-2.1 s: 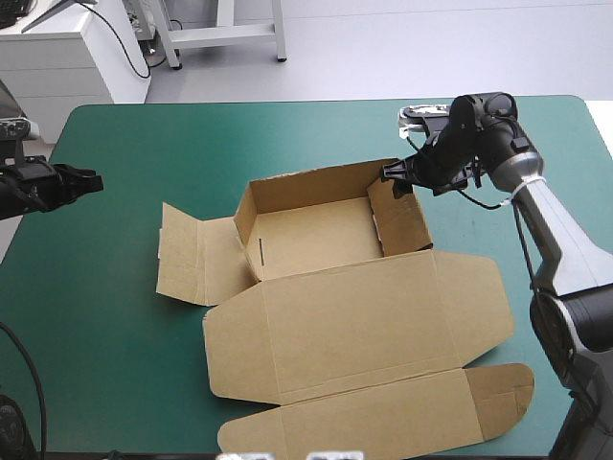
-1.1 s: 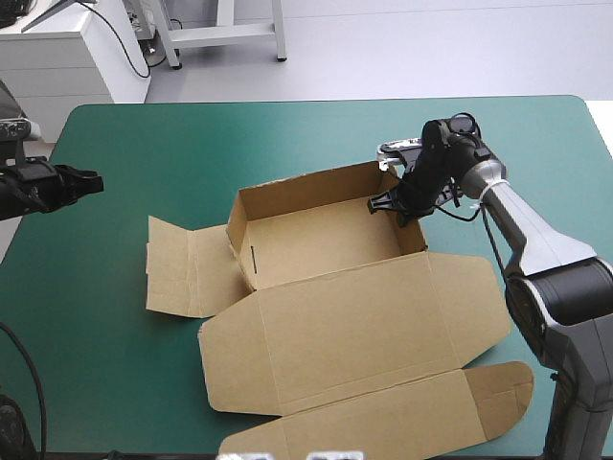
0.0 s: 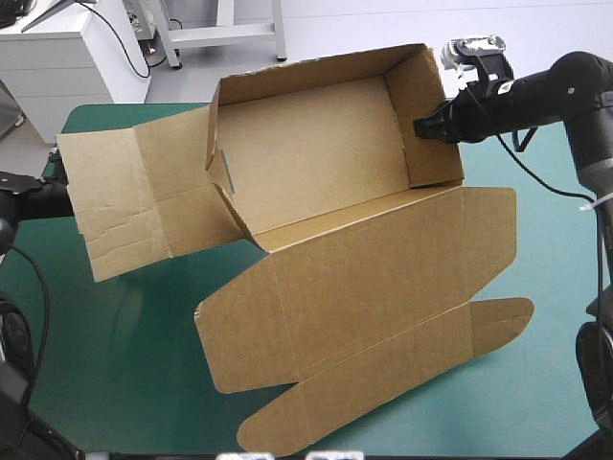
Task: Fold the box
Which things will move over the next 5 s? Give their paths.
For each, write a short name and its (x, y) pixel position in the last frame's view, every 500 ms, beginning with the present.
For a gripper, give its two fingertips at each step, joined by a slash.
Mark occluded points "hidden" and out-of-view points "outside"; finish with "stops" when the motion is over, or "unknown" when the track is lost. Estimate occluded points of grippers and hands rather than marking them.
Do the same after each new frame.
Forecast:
brown cardboard box: (316, 235) (385, 236) (390, 232) (393, 236) (397, 240) (389, 240) (376, 239) (378, 245) (378, 249) (378, 242) (378, 241)
left gripper: (140, 182)/(141, 189) (245, 171)/(246, 178) (275, 160)/(276, 167) (280, 156)/(281, 164) (286, 152)/(287, 160) (285, 151)/(286, 160) (281, 156)/(281, 163) (280, 170)/(279, 177) (281, 183)/(279, 190) (275, 178)/(272, 185) (261, 178)/(247, 184)
right gripper: (425, 134)/(431, 132) (450, 138)/(456, 136) (456, 138)/(462, 136) (457, 141)/(462, 139) (458, 144)/(463, 142) (448, 144)/(453, 142) (430, 142)/(435, 140) (421, 140)/(427, 138) (415, 138)/(421, 136) (418, 134)/(424, 132) (422, 137)/(428, 135)

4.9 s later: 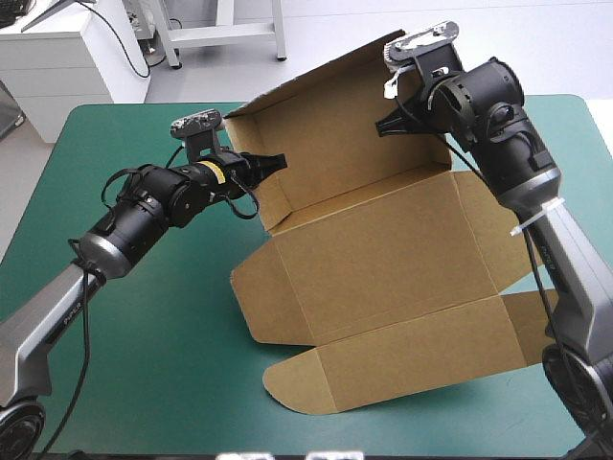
brown cardboard box: (381, 237) (358, 271) (335, 306) (335, 309) (335, 308) (335, 307) (335, 307) (335, 307) (336, 307) (437, 274) (527, 253)
left gripper: (262, 175)/(247, 182) (260, 195)/(250, 198) (259, 215)/(253, 215) (267, 220)/(249, 218) (270, 193)/(252, 191) (231, 193)/(216, 192) (164, 222)/(152, 221) (141, 283)/(132, 282) (137, 334)/(131, 332) stops
right gripper: (423, 131)/(429, 129) (415, 177)/(421, 176) (407, 222)/(413, 221) (399, 231)/(421, 228) (391, 194)/(417, 193) (391, 179)/(416, 179) (395, 191)/(420, 191) (394, 215)/(423, 214) (400, 232)/(417, 231) (516, 202)/(518, 202) (611, 188)/(611, 189)

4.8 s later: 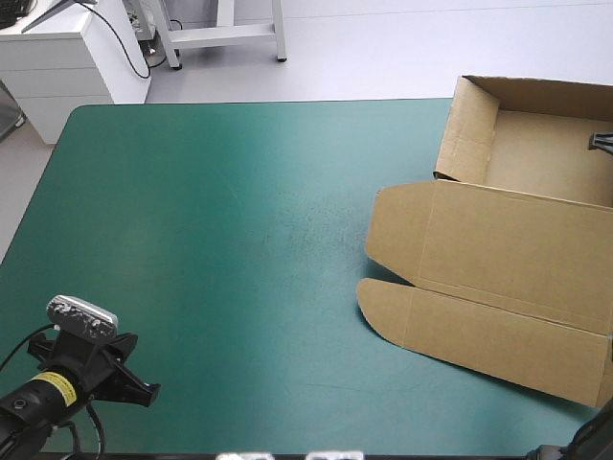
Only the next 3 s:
brown cardboard box: (527, 245) (527, 262) stops
left gripper: (137, 335)/(131, 333) (137, 335)/(131, 333) (138, 333)/(132, 330) (138, 338)/(131, 335) (133, 359)/(127, 356) stops
right gripper: (611, 177)/(611, 177) (611, 198)/(611, 199) outside (510, 220)/(526, 217) (521, 298)/(529, 295) (524, 336)/(533, 334) (524, 342)/(533, 339)

